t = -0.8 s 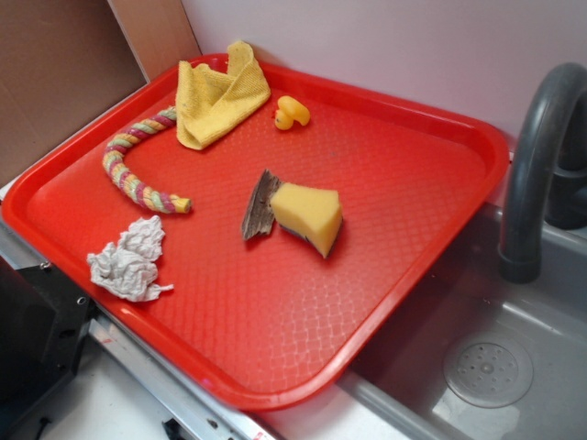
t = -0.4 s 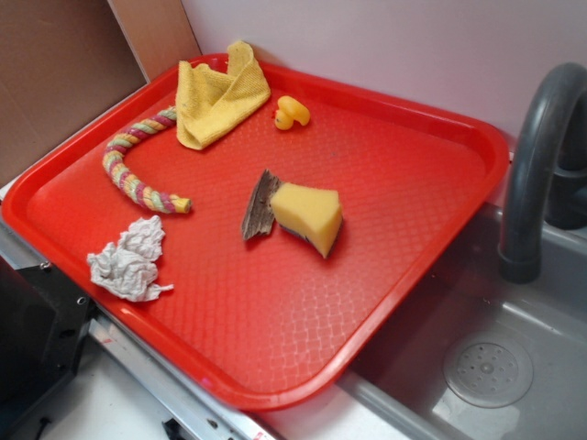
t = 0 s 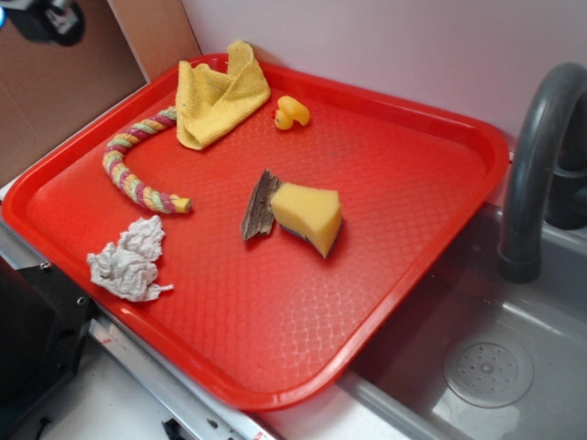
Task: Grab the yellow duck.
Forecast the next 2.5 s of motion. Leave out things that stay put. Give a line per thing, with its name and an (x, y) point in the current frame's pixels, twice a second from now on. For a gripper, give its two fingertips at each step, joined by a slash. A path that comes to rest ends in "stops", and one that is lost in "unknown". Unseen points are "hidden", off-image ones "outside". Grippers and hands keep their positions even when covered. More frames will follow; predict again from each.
yellow rubber duck: (292, 113) (292, 113) (292, 113) (292, 109) (294, 106) (269, 110)
robot's right gripper: (22, 31)/(86, 39) (149, 51)/(212, 56) (227, 85)/(284, 94) (262, 117)/(314, 132) (279, 125)/(315, 134) (264, 126)/(296, 134)

